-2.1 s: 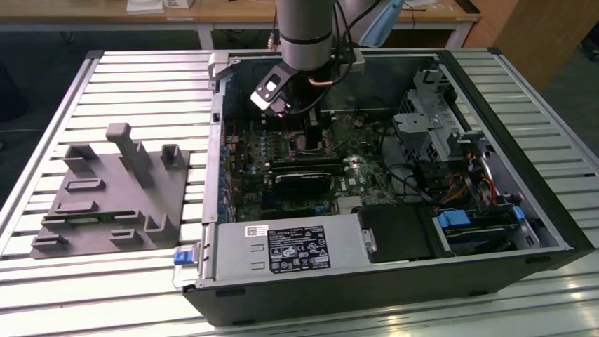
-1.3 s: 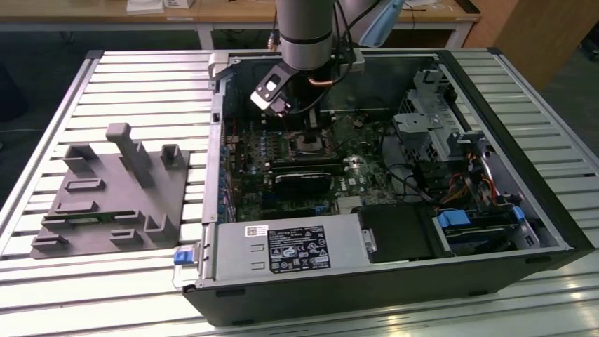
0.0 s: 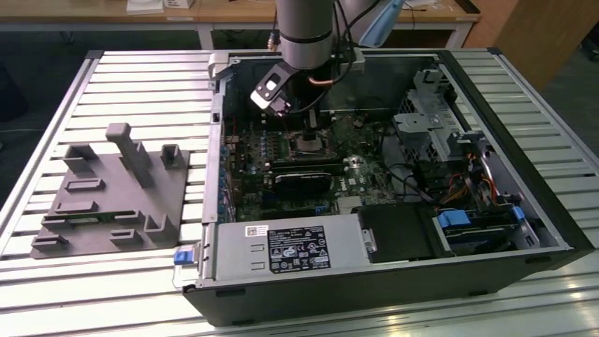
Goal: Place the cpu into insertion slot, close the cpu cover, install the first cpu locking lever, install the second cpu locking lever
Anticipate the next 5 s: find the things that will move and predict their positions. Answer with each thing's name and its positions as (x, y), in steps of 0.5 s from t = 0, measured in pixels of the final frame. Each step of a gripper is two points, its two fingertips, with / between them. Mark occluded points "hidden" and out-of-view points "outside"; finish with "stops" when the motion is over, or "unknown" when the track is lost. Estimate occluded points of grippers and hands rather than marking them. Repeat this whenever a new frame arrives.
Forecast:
gripper: (311, 143)/(311, 143) (311, 140)/(311, 140) (312, 137)/(312, 137) (312, 134)/(312, 134) (312, 134)/(312, 134) (312, 134)/(312, 134) (312, 134)/(312, 134) (313, 131)/(313, 131) (313, 127)/(313, 127) stops

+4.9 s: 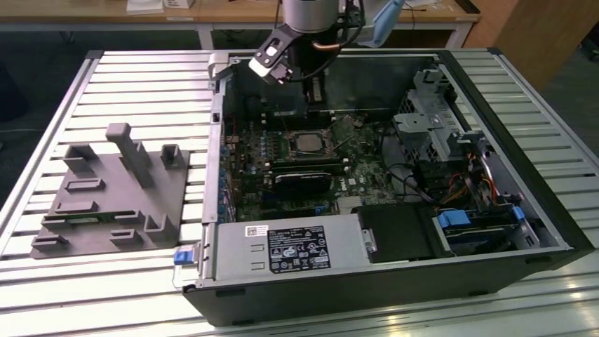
gripper: (314, 123)/(314, 123) (319, 123)/(319, 123) (326, 123)/(326, 122) (334, 122)/(334, 122) (343, 121)/(343, 121) (352, 121)/(352, 121) (358, 120)/(358, 120) (361, 122)/(360, 121) (362, 125)/(362, 124) stops

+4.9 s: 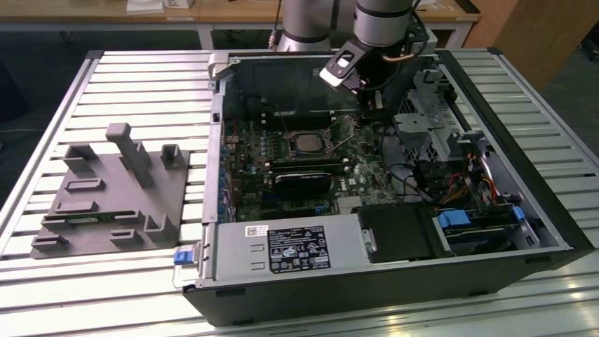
metal cpu cover: (341, 132) (341, 132) (341, 132) (341, 132) (340, 131) (336, 130) (332, 129) (328, 128) (322, 130) (311, 140) (309, 142)
gripper: (362, 128)/(362, 128) (362, 128)/(362, 128) (359, 129)/(359, 128) (359, 129)/(359, 128) (358, 129)/(357, 128) (352, 129)/(352, 129) (346, 129)/(346, 129) (339, 130)/(339, 130) (334, 130)/(334, 130) (331, 130)/(331, 130) (326, 131)/(326, 130)

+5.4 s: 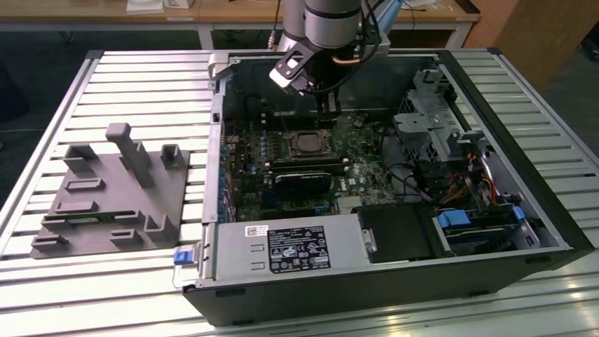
gripper: (324, 131)/(324, 131) (322, 133)/(322, 133) (319, 135)/(319, 135) (316, 137)/(316, 137) (314, 139)/(314, 139) stops

